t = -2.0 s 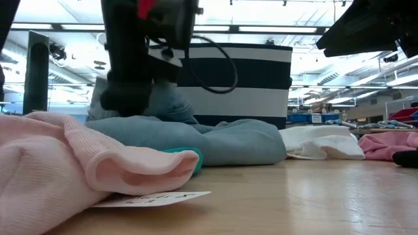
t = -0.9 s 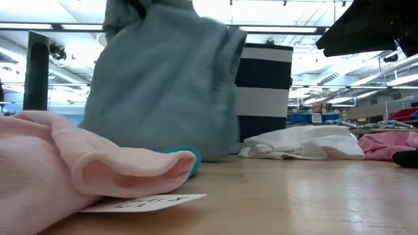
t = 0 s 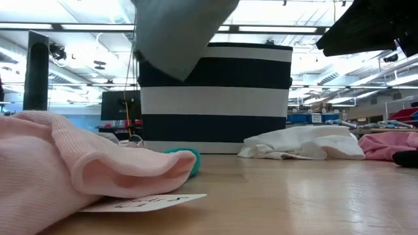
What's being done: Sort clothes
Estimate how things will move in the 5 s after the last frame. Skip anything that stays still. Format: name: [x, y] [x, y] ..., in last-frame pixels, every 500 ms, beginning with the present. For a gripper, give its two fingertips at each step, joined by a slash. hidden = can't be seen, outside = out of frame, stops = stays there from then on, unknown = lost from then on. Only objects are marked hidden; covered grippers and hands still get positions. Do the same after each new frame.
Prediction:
blue-grey garment: [183, 16] [202, 11] [206, 31] [216, 55] hidden hidden hidden hidden hidden hidden hidden
robot's left gripper: outside outside outside [201, 28]/[203, 28] [216, 86]/[217, 85] [222, 118]/[223, 118] [218, 107]/[222, 107] [210, 58]/[213, 56] outside outside [133, 39]/[132, 32]

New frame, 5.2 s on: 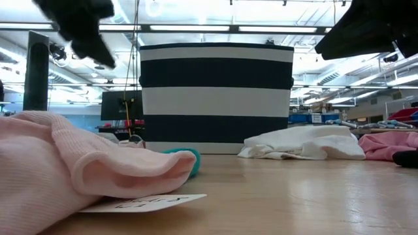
grey socks: [102, 144] [102, 144] [102, 144] [101, 140] [99, 119] [107, 99] [131, 77] [154, 56] [168, 43] hidden hidden
robot's left gripper: [115, 67]/[114, 63] [95, 106]/[98, 105] [97, 119]/[102, 119] [93, 146]/[97, 146] [104, 120]/[104, 120] [113, 54]/[113, 54] [133, 4]/[133, 4] outside [181, 37]/[181, 37] [173, 72]/[175, 70] [173, 51]/[176, 48]

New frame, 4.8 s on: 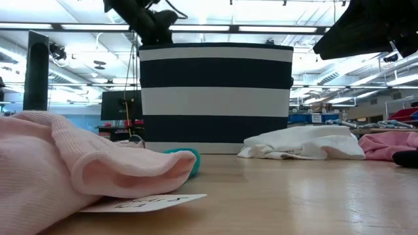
pale pink socks: [128, 148] [128, 148] [128, 148] [128, 148] [128, 148] [128, 148] [128, 147] [121, 120] [132, 67] [156, 34] hidden
robot's left gripper: [176, 62]/[179, 60] [162, 28]/[164, 24] [121, 36]/[124, 32] [119, 102]/[123, 99] [121, 131]/[126, 129] [122, 147]/[127, 146] [120, 149]/[121, 149] [117, 93]/[117, 93] [135, 27]/[135, 27] [168, 4]/[168, 4] outside

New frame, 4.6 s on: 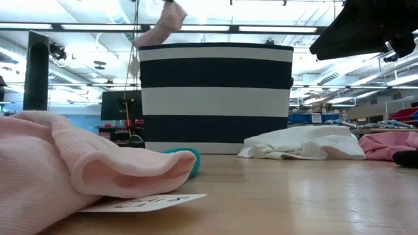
robot's left gripper: [172, 1]/[172, 1] [179, 1]/[179, 1] [176, 50]/[176, 50] [178, 79]/[178, 79] [182, 62]/[185, 60] [169, 32]/[171, 28] [128, 23]/[126, 17] [107, 73]/[103, 67] [99, 67]/[91, 61] [93, 59]/[85, 52] [90, 61]/[82, 55]
robot's right gripper: [312, 53]/[318, 59] [312, 53]/[318, 59] [312, 53]/[318, 58] [312, 53]/[318, 58] [312, 53]/[318, 58] [312, 55]/[318, 60] [315, 59]/[321, 64] [313, 106]/[320, 107] [280, 117]/[291, 115] [271, 126]/[290, 123] [279, 151]/[298, 150]

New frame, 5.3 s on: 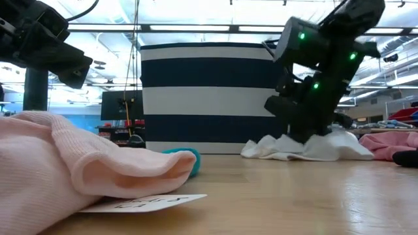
white cloth: [308, 146] [310, 86] [274, 12] hidden hidden hidden hidden hidden hidden hidden hidden
robot's right gripper: [292, 154]/[295, 154] [295, 70]/[296, 70] outside outside [240, 55]/[242, 56] [234, 66]/[242, 69] [236, 26]/[250, 33] outside [317, 33]/[334, 37] [368, 110]/[390, 109] [385, 152]/[389, 152]

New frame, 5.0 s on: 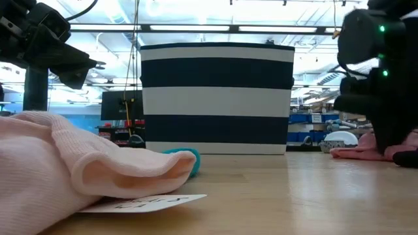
dark pink cloth: [383, 146] [335, 98] [298, 54] [262, 31] [225, 31] hidden hidden hidden hidden hidden hidden
robot's right gripper: [385, 152]/[389, 152] [346, 53]/[346, 53] [299, 0]/[299, 0] outside [234, 10]/[234, 10] [218, 85]/[218, 85] [209, 97]/[216, 99] [225, 27]/[233, 33] outside [302, 18]/[330, 27] [413, 71]/outside

